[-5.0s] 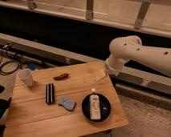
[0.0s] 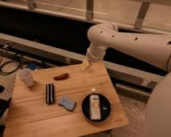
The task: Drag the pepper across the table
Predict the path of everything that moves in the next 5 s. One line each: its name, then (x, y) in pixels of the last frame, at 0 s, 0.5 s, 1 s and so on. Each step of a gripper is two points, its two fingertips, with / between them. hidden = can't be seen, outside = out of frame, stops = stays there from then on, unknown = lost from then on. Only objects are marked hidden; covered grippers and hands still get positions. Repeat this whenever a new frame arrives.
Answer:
robot's right gripper: (82, 71)/(98, 62) (77, 68)/(92, 58) (72, 65)/(86, 55) (69, 64)/(83, 54) (68, 64)/(82, 54) (66, 64)/(80, 55) (65, 64)/(78, 54) (63, 64)/(76, 54) (61, 63)/(74, 54) (60, 63)/(72, 53) (58, 63)/(70, 54)

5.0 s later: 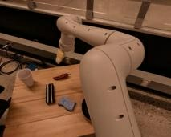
robot's right gripper: (58, 63)/(70, 54) (56, 63)/(68, 54) (55, 64)/(67, 55) (55, 69)/(66, 58) (57, 72)/(66, 62) (57, 71)/(66, 62) (56, 73)/(66, 63) (58, 75)/(67, 65) (56, 76)/(66, 66) (59, 78)/(67, 68) (60, 79)/(68, 70)

